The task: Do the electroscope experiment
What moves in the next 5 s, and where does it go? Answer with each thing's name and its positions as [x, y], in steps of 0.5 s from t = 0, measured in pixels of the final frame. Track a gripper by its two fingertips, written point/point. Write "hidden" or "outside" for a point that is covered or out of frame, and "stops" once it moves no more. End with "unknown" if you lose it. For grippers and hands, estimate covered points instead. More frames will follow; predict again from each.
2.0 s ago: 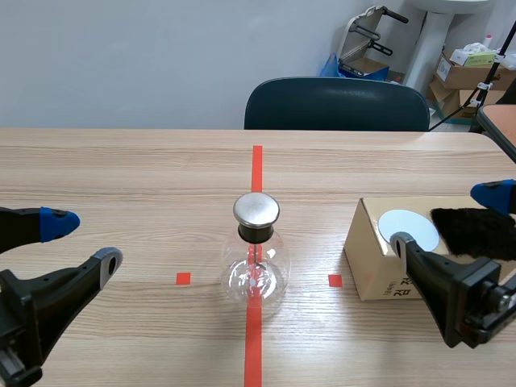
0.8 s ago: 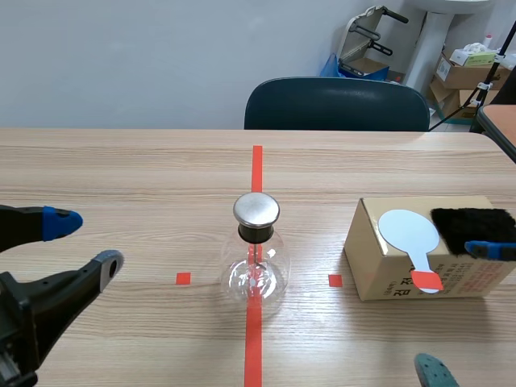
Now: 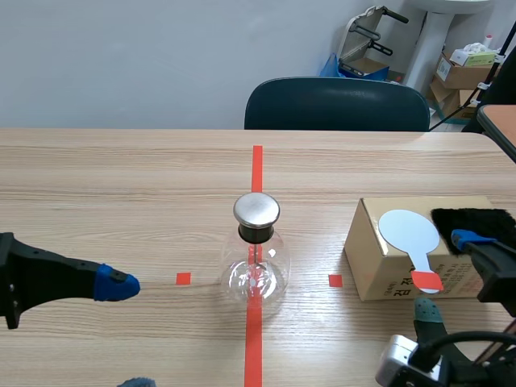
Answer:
robot's left gripper: [140, 298]/[152, 381] [138, 314]/outside [141, 306]/outside [141, 305]/[152, 385] [141, 305]/[152, 385] [140, 303]/[152, 384] [140, 302]/[152, 382] [140, 302]/[152, 382] [139, 300]/[152, 378] stops
robot's right gripper: [420, 307]/[459, 247] [405, 303]/[440, 245] [408, 296]/[431, 255] [420, 277]/[420, 276] stops

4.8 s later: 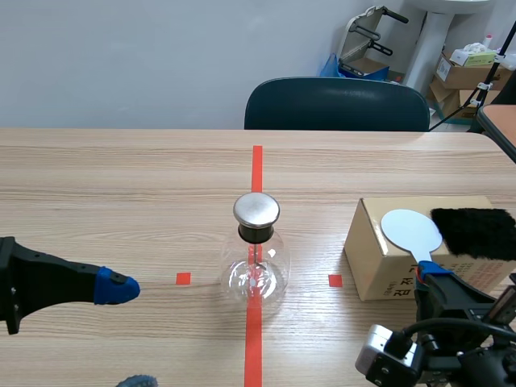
white plastic paddle: [414, 243] [414, 243] [390, 173] [317, 169] [324, 177] [330, 184] stops
robot's left gripper: [139, 299]/[152, 376] [138, 298]/[152, 376] [152, 284]/[157, 295] [176, 281]/[176, 281] [196, 274]/[196, 274] [197, 265]/[197, 265] [197, 265]/[197, 265] [197, 266]/[197, 266] [201, 273]/[201, 273] stops
robot's right gripper: [421, 277]/[422, 276] [422, 277]/[423, 276] [398, 208]/[399, 207] [328, 204]/[329, 203] [338, 214]/[338, 213] [338, 220]/[338, 219] stops

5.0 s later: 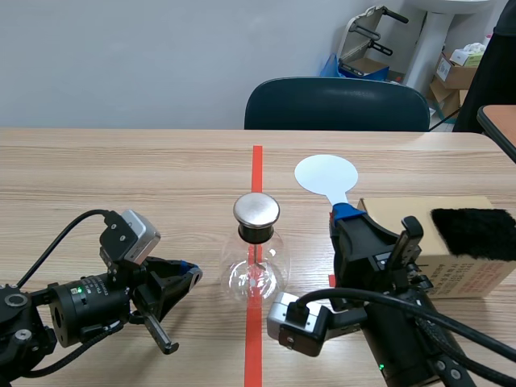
white plastic paddle: [330, 184] [330, 184] [330, 184] [329, 184] [299, 195] [245, 216] [244, 217] [302, 190] [363, 182] [332, 185] [271, 204]
robot's right gripper: [338, 219]/[339, 218] [338, 219]/[338, 218] [338, 219]/[338, 218] [338, 219]/[338, 218] [311, 228]/[311, 227] [268, 252]/[268, 251] [267, 253]/[267, 252] [316, 226]/[317, 225] [372, 214]/[373, 213] [343, 218]/[344, 217] [284, 241]/[284, 240]

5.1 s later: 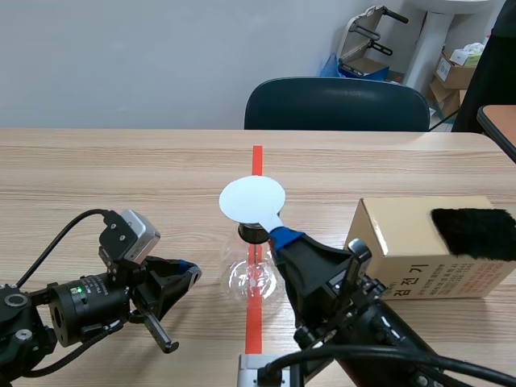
white plastic paddle: [258, 209] [248, 214] [306, 189] [383, 180] [385, 180] [385, 180] [385, 180] [382, 180] [396, 169] [448, 166] [505, 195]
robot's left gripper: [200, 272]/[200, 272] [200, 272]/[200, 272] [200, 272]/[200, 272] [200, 272]/[200, 272] [200, 273]/[200, 273] [200, 273]/[200, 273] [200, 273]/[200, 273] [200, 273]/[200, 273] [187, 272]/[198, 289] [148, 262]/[155, 290] [103, 300]/[98, 342]
robot's right gripper: [278, 245]/[278, 244] [271, 250]/[271, 249] [321, 224]/[321, 223] [385, 213]/[385, 212] [385, 213]/[386, 212] [385, 213]/[386, 212] [385, 213]/[386, 212] [385, 213]/[386, 212] [383, 209]/[383, 208] [483, 237]/[483, 236] outside

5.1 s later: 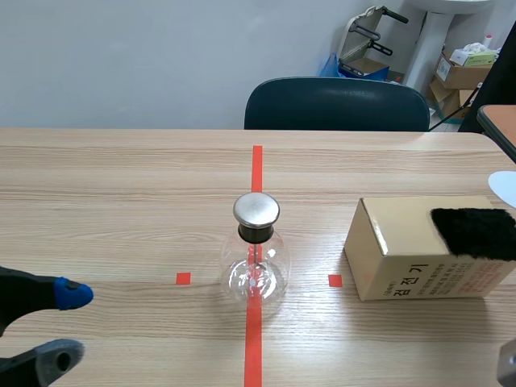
white plastic paddle: [514, 201] [509, 225] [502, 249] [473, 255] [472, 255] [491, 253] [488, 253] [485, 252] [481, 253] [481, 254] [487, 254]
robot's left gripper: [85, 301]/[76, 345] [46, 329]/[22, 383] [40, 311]/[25, 367] [40, 313]/[25, 370] [36, 305]/[21, 362] [29, 301]/[13, 357] stops
robot's right gripper: outside outside [512, 291]/[513, 290] [483, 299]/[484, 298] [483, 300]/[483, 299] [498, 299]/[499, 298] [511, 298]/[512, 297] outside outside outside outside

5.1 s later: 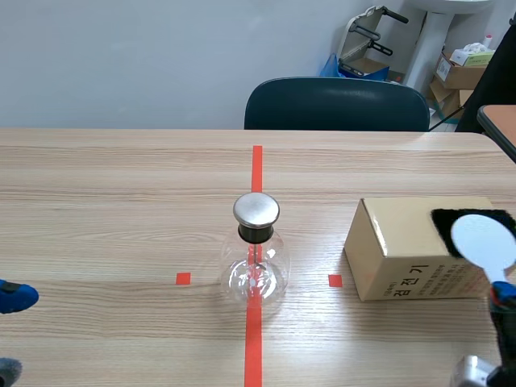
white plastic paddle: [489, 254] [496, 254] [460, 258] [461, 258] [464, 257] [467, 257] [513, 256] [507, 255] [503, 255] [501, 256] [511, 176]
robot's left gripper: [30, 302]/[14, 359] [30, 302]/[14, 359] [30, 302]/[14, 359] [30, 302]/[14, 359] [30, 302]/[14, 359] [30, 302]/[14, 358] [30, 301]/[16, 357] [57, 311]/[58, 365] [128, 276]/[146, 315] [187, 253]/[195, 263] [211, 275]/[211, 275]
robot's right gripper: [500, 298]/[501, 298] [479, 301]/[480, 300] [474, 302]/[475, 301] [475, 302]/[476, 301] [477, 302]/[477, 301] [479, 302]/[480, 301] [495, 300]/[496, 299] [495, 301]/[495, 300] [505, 300]/[506, 299] [504, 301]/[505, 300] [514, 219]/[514, 218]

